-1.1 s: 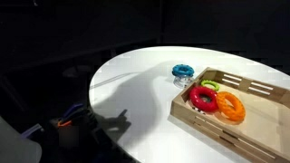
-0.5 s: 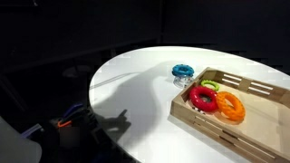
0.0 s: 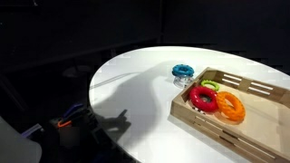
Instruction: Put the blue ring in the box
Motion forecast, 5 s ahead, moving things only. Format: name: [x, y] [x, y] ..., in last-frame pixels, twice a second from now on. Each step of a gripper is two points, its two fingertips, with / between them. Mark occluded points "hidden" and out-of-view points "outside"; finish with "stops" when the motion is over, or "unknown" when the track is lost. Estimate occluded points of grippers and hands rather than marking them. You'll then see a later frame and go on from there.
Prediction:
gripper: outside outside [172, 2]/outside [182, 28]/[160, 24] [182, 40]/[162, 36] [183, 45]/[162, 42] [183, 58]/[164, 55] [183, 66]/[165, 62] [184, 69]/[166, 66] [184, 68]/[167, 64] [182, 71]/[168, 68]

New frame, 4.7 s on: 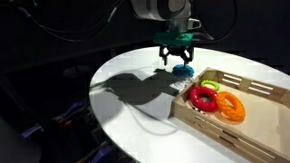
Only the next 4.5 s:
blue ring: [183, 71] [183, 71] [187, 68] [194, 59] [202, 58] [210, 69] [213, 79] [209, 89] [204, 98] [204, 98]
gripper: [183, 69]/[166, 65] [180, 71]/[169, 69] [180, 69]/[174, 67] [189, 58]/[182, 57] [198, 53]/[191, 52] [208, 61]/[199, 59] [204, 83]/[194, 80] [205, 92]/[186, 85] [210, 78]/[181, 69] [208, 52]/[179, 46]

